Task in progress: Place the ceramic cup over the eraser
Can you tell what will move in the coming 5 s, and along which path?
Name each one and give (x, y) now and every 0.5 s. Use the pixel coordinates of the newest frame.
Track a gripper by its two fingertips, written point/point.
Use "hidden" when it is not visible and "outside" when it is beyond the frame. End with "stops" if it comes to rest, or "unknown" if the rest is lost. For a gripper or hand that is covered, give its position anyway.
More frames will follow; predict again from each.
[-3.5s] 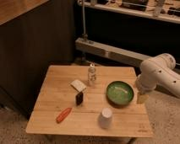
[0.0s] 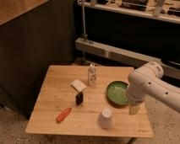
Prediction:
robot's right gripper: (131, 113)/(124, 95) (125, 118)/(117, 99) (116, 126)/(106, 107) (109, 122)/(100, 104) (106, 115)/(98, 100) (98, 102)/(96, 99) (104, 107)/(99, 98) (108, 111)/(97, 95) (111, 116)/(102, 100) (112, 120)/(103, 103) (111, 119)/(102, 103)

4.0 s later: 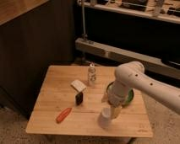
white ceramic cup: (105, 118) (105, 118) (105, 118) (105, 118) (105, 118) (103, 118) (103, 118) (105, 116) (106, 114) (105, 110) (103, 98)
robot's right gripper: (111, 116)/(102, 100) (112, 120)/(103, 103) (111, 119)/(102, 103) (110, 118)/(102, 102) (109, 119)/(101, 104) (105, 115)/(102, 110) (104, 113)/(103, 112) (106, 111)/(105, 109) (108, 108)/(107, 106) (106, 104)/(105, 103) (103, 91)/(103, 89)

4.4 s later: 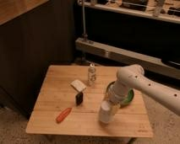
white ceramic cup: (106, 112) (103, 101) (100, 93) (95, 91) (90, 89) (86, 88) (81, 86) (79, 85) (80, 85) (79, 86) (77, 88)
robot's right gripper: (106, 106)/(106, 104) (104, 93)/(104, 91) (102, 86)/(101, 85) (90, 80)/(90, 79) (84, 81)/(83, 80) (79, 80)/(79, 79) (77, 80)/(76, 79) (79, 79)/(79, 78) (82, 79)/(81, 78) (81, 81)/(80, 79) (77, 82)/(77, 81)

